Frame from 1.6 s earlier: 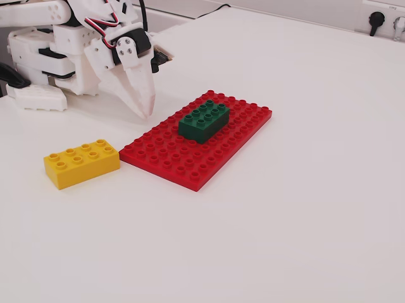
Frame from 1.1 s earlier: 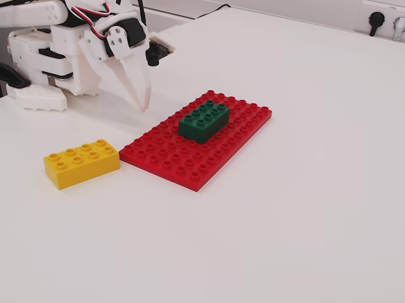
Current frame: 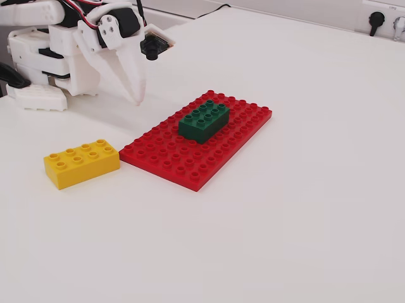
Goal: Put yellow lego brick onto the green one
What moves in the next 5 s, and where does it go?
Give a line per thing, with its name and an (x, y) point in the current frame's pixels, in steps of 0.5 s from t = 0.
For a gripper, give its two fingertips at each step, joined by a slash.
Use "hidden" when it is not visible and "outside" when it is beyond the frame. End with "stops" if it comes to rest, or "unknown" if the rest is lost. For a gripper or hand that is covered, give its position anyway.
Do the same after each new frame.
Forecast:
yellow lego brick: (82, 163) (82, 163) (82, 163) (82, 163) (82, 163) (82, 163) (82, 163) (82, 163) (79, 162) (76, 158) (81, 141)
white robot gripper: (137, 105)/(141, 102) (120, 88)/(124, 85) (102, 70)/(107, 67) (85, 52)/(90, 50) (73, 82)/(77, 82) (71, 115)/(76, 117) (77, 135)/(86, 140) (79, 137)/(97, 149) (81, 147)/(98, 165) (80, 144)/(95, 163) (84, 127)/(101, 145)

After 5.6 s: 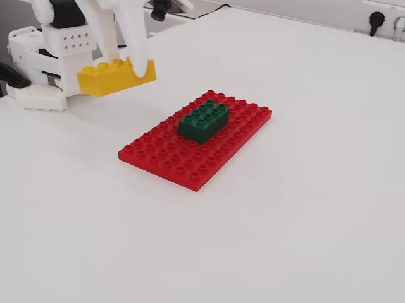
yellow lego brick: (117, 76) (170, 67) (189, 74) (199, 86) (195, 95) (199, 92) (199, 99) (201, 104) (203, 105) stops
white robot gripper: (114, 64)/(140, 76) (160, 57)/(193, 63) (178, 65)/(212, 71) (189, 77)/(220, 84) (185, 85)/(217, 93) (189, 83)/(221, 89) (188, 90)/(220, 97) (191, 95)/(223, 102) (194, 95)/(226, 101) (195, 94)/(229, 100) (196, 90)/(230, 96)

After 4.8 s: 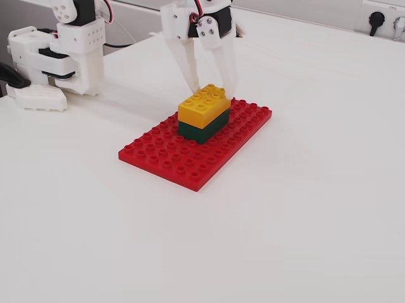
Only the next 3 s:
white robot gripper: (196, 93)/(230, 99) (196, 84)/(228, 90) (179, 39)/(191, 39) (158, 74)/(168, 73) (137, 110)/(146, 108) (135, 112)/(143, 110) (142, 107)/(148, 104)

